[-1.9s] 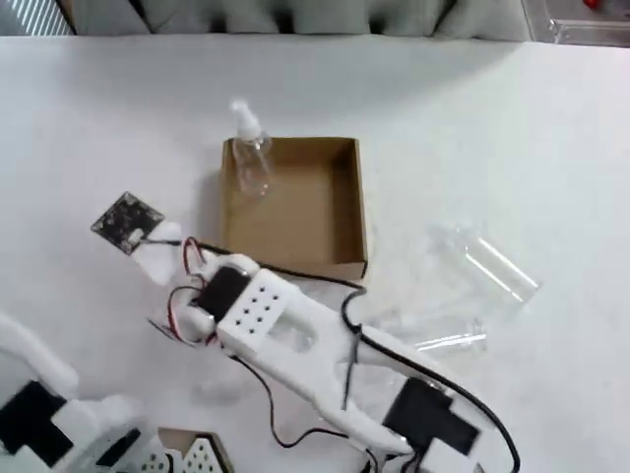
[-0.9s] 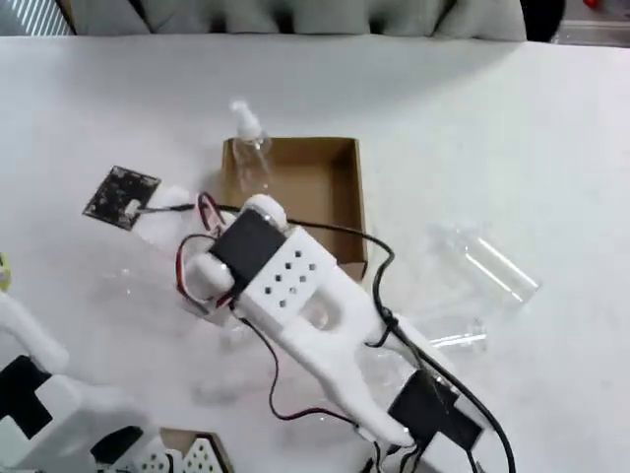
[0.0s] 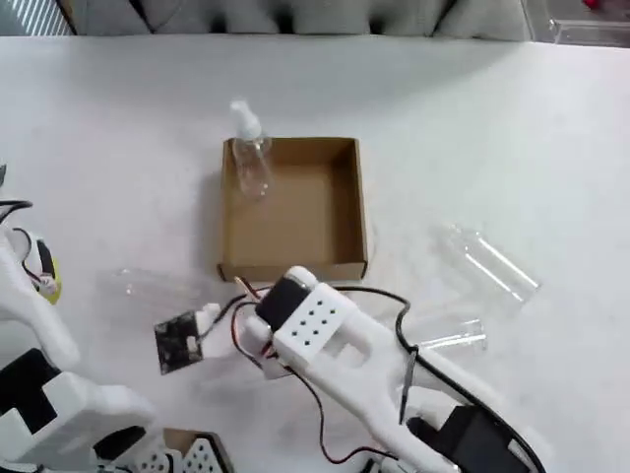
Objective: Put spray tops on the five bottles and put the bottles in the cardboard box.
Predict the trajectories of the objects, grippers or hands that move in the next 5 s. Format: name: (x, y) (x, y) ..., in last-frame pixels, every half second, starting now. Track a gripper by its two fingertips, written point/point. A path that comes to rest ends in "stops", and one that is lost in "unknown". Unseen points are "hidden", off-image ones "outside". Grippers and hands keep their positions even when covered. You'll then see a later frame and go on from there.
clear plastic bottle: (157, 291) (157, 291) (157, 291) (157, 291) (157, 291) (152, 304) (159, 313) (148, 310) (141, 274) (142, 233) (152, 224)
left gripper: (34, 315)/(55, 300) (30, 313)/(50, 296) (30, 313)/(50, 295) (56, 303)/(78, 287) (110, 315)/(156, 286) (120, 317)/(166, 286) (120, 311)/(164, 280) (119, 310)/(160, 282) (109, 250)/(155, 229) (107, 192)/(159, 176) (126, 173)/(179, 168)
right gripper: (258, 363)/(256, 313) (248, 359)/(248, 317) (246, 350)/(248, 328) (294, 315)/(301, 293) (317, 305)/(327, 284) (305, 313)/(315, 292) (300, 327)/(309, 305) (303, 325)/(312, 304) (324, 278)/(342, 257) (350, 228)/(381, 209) (388, 146)/(438, 140)

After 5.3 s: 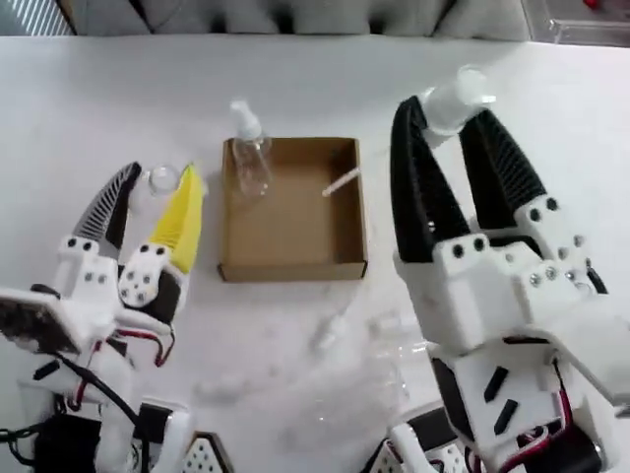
clear plastic bottle: (157, 219) (133, 235) (103, 251) (104, 276) (93, 276) (91, 278) (95, 279) (100, 279) (103, 279) (100, 273) (87, 254)
white spray top: (441, 112) (419, 136) (370, 172) (355, 230) (344, 241) stops
left gripper: (137, 163)/(191, 164) (110, 191)/(157, 182) (77, 217)/(118, 205) (81, 235)/(126, 224) (70, 249)/(115, 236) (64, 255)/(112, 245) (63, 265)/(111, 261) (71, 266)/(119, 265) (78, 268)/(129, 269) (77, 266)/(129, 267) (66, 247)/(113, 244)
right gripper: (411, 98)/(472, 99) (387, 122)/(445, 123) (349, 164)/(390, 158) (335, 226)/(367, 212) (326, 239)/(353, 228) stops

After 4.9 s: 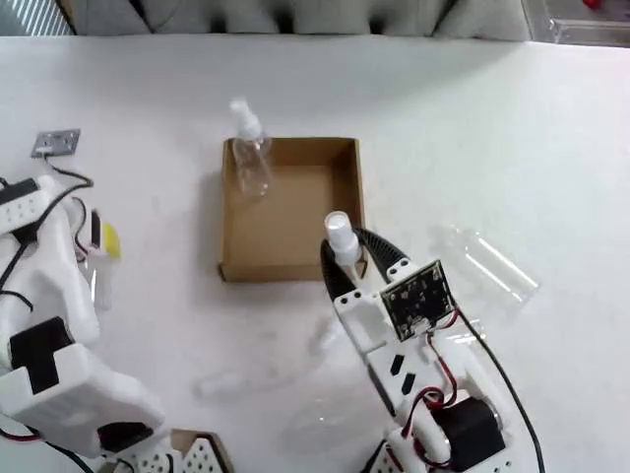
clear plastic bottle: (91, 262) (96, 230) (155, 216) (207, 218) (219, 227) (230, 235) stops
white spray top: (344, 241) (351, 226) (400, 217) (431, 206) (360, 153) (290, 100) (262, 80) (262, 81) (259, 92) (245, 137) (231, 181)
left gripper: (71, 256)/(118, 254) (72, 219)/(123, 214) (131, 199)/(188, 200) (184, 193)/(243, 205) (194, 202)/(255, 213) (205, 210)/(268, 222) stops
right gripper: (326, 239)/(353, 228) (330, 223)/(362, 209) (371, 211)/(409, 191) (393, 197)/(434, 175) (327, 146)/(371, 129) (261, 94)/(309, 82) (234, 76)/(283, 64) (234, 78)/(283, 66) (234, 93)/(281, 77) (234, 151)/(275, 127) (233, 210)/(269, 176)

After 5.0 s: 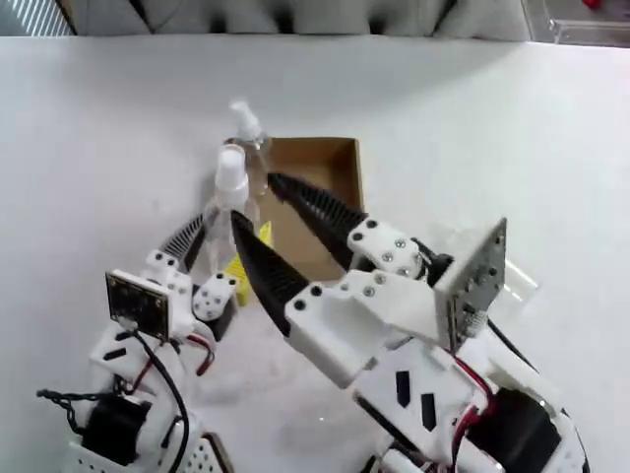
clear plastic bottle: (230, 236) (224, 221) (219, 200) (253, 214) (254, 220) (232, 197) (231, 179) (237, 184) (240, 189) (242, 191) (246, 191)
white spray top: (231, 181) (217, 159) (201, 129) (227, 147) (210, 185) (185, 164) (191, 137) (202, 141) (209, 147) (215, 150) (223, 150)
left gripper: (206, 212)/(270, 222) (200, 198)/(259, 205) (197, 180)/(249, 181) (230, 192)/(284, 194) (222, 198)/(280, 201) (200, 176)/(251, 173) (204, 159)/(250, 155) (212, 166)/(254, 161) (218, 174)/(258, 169) (222, 177)/(263, 174) (227, 177)/(269, 174)
right gripper: (233, 210)/(269, 176) (247, 244)/(257, 237) (248, 281)/(255, 276) (233, 287)/(242, 278) (252, 278)/(261, 270) (258, 274)/(264, 270) stops

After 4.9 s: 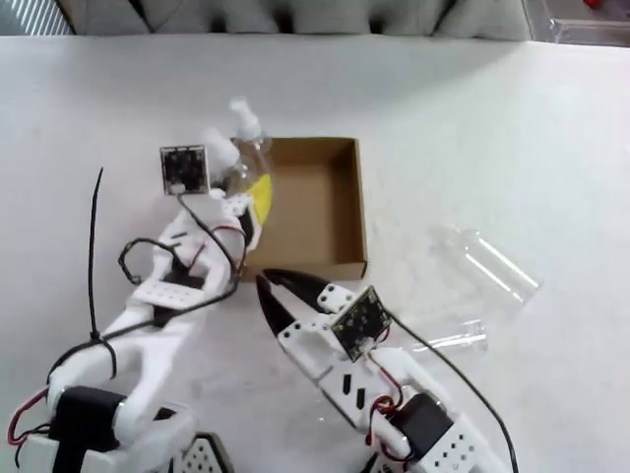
white spray top: (222, 150) (228, 150) (230, 153) (236, 153) (241, 157) (245, 163) (248, 166) stops
left gripper: (226, 177)/(269, 174) (228, 177)/(271, 174) (229, 178)/(272, 175) (232, 179)/(274, 176) (233, 180)/(281, 180) (232, 181)/(293, 186) (232, 183)/(299, 193) (233, 188)/(298, 199) (216, 219)/(280, 231) (199, 250)/(261, 263) (183, 275)/(238, 287)
right gripper: (258, 274)/(264, 271) (258, 274)/(264, 271) (258, 274)/(264, 271) (258, 274)/(264, 271) (258, 274)/(264, 271) (258, 274)/(264, 271) (258, 274)/(264, 271) (258, 274)/(264, 271) (265, 270)/(271, 266) (272, 266)/(279, 262) (303, 261)/(311, 257)

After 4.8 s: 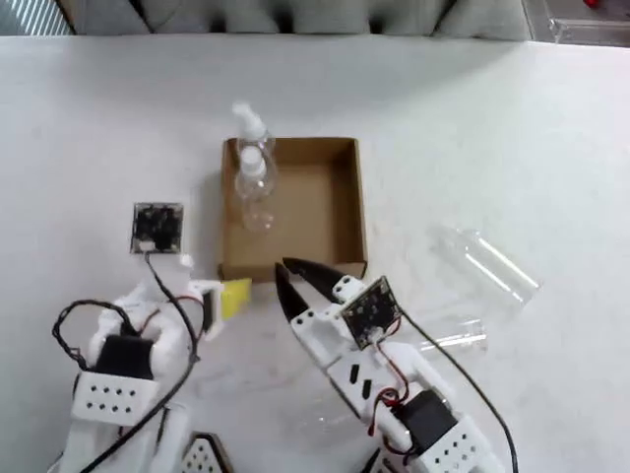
clear plastic bottle: (493, 265) (493, 265) (493, 265) (493, 265) (493, 265) hidden hidden hidden (328, 237) (231, 279) hidden
left gripper: (189, 268)/(250, 282) (173, 284)/(220, 294) (157, 301)/(190, 306) (148, 310)/(172, 313) (148, 310)/(172, 313) (148, 310)/(172, 313) (148, 310)/(172, 313) (142, 312)/(166, 313) (111, 315)/(133, 310) (70, 307)/(91, 297) (8, 310)/(28, 296)
right gripper: (277, 263)/(283, 259) (343, 257)/(351, 254) (410, 251)/(419, 249) (457, 259)/(477, 248) (470, 275)/(508, 249) (474, 274)/(511, 246) (469, 267)/(500, 241) (421, 241)/(460, 220) (300, 252)/(338, 225) (202, 299)/(235, 269) (175, 320)/(203, 288)

